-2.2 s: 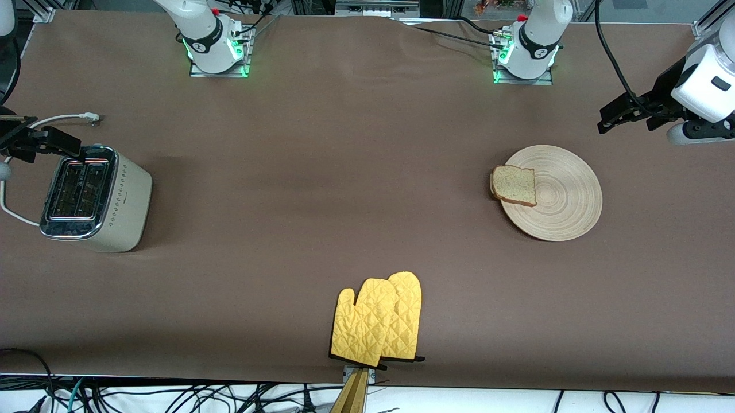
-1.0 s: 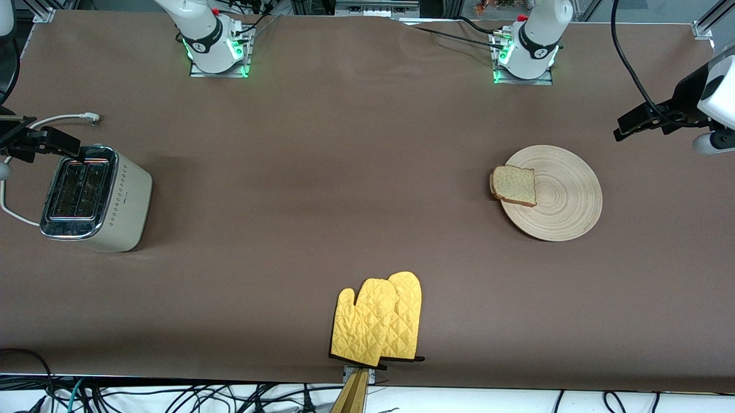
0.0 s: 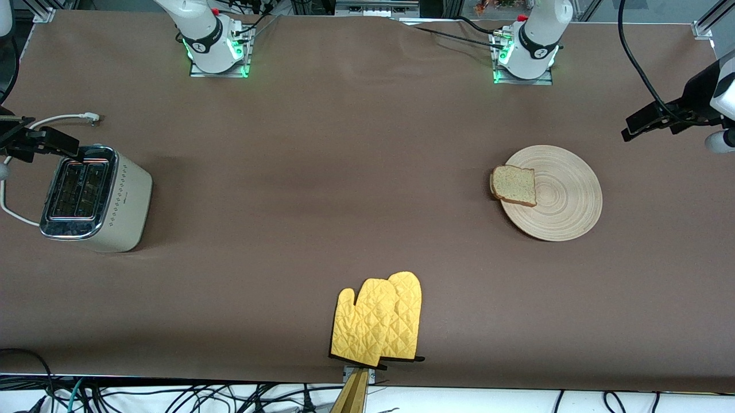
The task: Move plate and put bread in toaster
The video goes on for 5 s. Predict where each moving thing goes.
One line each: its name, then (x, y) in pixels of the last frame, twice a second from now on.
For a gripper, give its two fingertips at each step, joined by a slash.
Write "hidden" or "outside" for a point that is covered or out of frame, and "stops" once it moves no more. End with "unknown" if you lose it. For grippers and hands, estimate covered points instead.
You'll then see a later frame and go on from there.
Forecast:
robot's left gripper: (626, 136)/(670, 129) (637, 135)/(683, 130) (637, 135)/(683, 130) (637, 135)/(683, 130) (637, 135)/(683, 130) (637, 136)/(682, 131) (635, 135)/(680, 130) (643, 137)/(687, 132) (682, 146)/(713, 149) (648, 166)/(658, 173) (605, 169)/(609, 176)

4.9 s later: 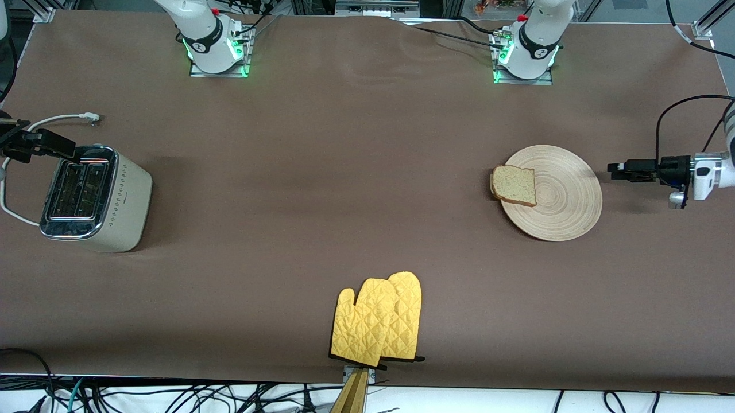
round wooden plate: (551, 193) (551, 193) (551, 193) (551, 193) (549, 192) (540, 194) (523, 198) (488, 203) (441, 205) (379, 204) (341, 204)
slice of bread: (513, 185) (513, 185) (513, 185) (513, 185) (512, 184) (504, 183) (488, 184) (453, 187) (406, 189) (345, 192) (307, 195)
robot's left gripper: (609, 168)/(613, 175) (601, 176)/(608, 185) (592, 180)/(598, 189) (581, 182)/(586, 190) (577, 187)/(578, 189) (575, 188)/(576, 190) (556, 199)/(557, 201) (528, 208)/(529, 209) (474, 206)/(474, 207) (404, 206)/(406, 207) (369, 197)/(371, 197)

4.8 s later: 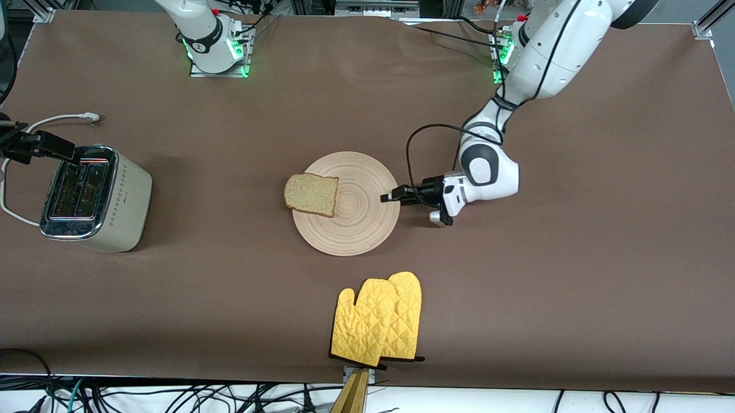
round wooden plate: (346, 203) (336, 205) stops
robot's left gripper: (380, 199)/(381, 200) (364, 198)/(366, 199) (375, 210)/(384, 212) (446, 223)/(456, 227) (514, 210)/(537, 221) (565, 177)/(602, 184) (626, 165)/(671, 168) (627, 156)/(673, 159) (626, 157)/(671, 159) stops
robot's right gripper: (31, 160)/(77, 161) (31, 160)/(77, 161) (32, 160)/(77, 161) (45, 165)/(88, 166) (103, 173)/(137, 171) (178, 187)/(201, 190) (224, 189)/(240, 194) (247, 188)/(261, 191) (270, 191)/(283, 194) (274, 192)/(287, 194) (283, 193)/(286, 193)

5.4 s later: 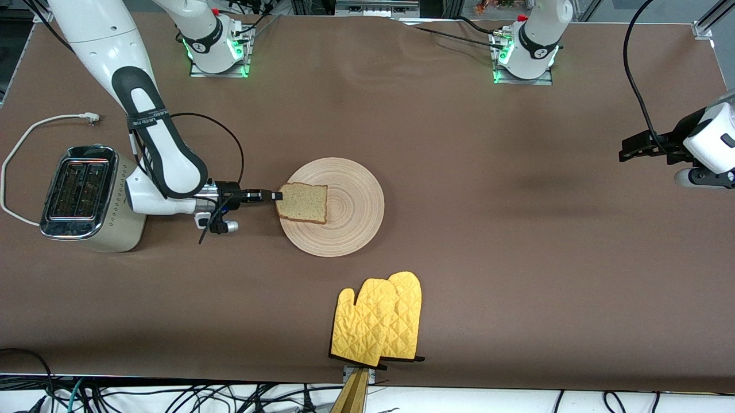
slice of bread: (302, 203) (250, 212) (147, 202) (82, 190) (38, 183) (32, 181) (37, 183) (40, 184) (45, 186) (48, 188) (41, 186)
robot's right gripper: (281, 196)/(282, 196) (228, 206)/(229, 205) (123, 193)/(125, 193) (57, 180)/(60, 180) (3, 171)/(6, 171) (0, 170)/(3, 170) (6, 172)/(9, 172) (14, 176)/(17, 176) (18, 178)/(21, 178) (24, 180)/(27, 180) (13, 176)/(16, 176)

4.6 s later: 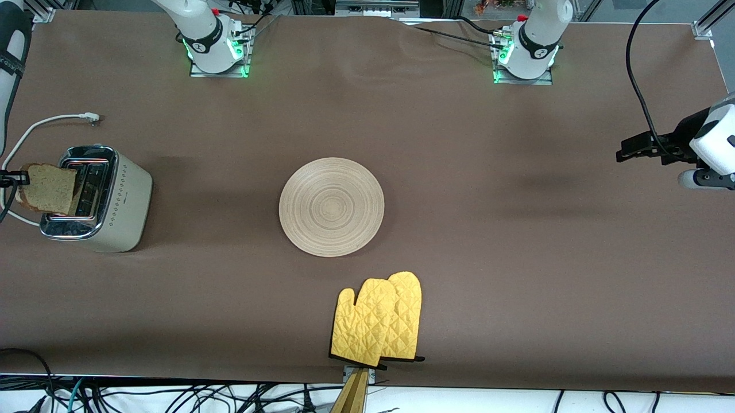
slice of bread: (48, 188) (41, 186) (41, 187) (51, 192) (58, 195) (61, 194) (64, 193) stops
robot's right gripper: (24, 180)/(27, 180) (12, 176)/(15, 176) (8, 177)/(11, 177) (26, 186)/(29, 186) (41, 191)/(44, 191) (40, 192)/(54, 193) (23, 196)/(61, 199) (19, 198)/(59, 198) (55, 203)/(98, 196) (62, 201)/(107, 189) (34, 163)/(83, 152)

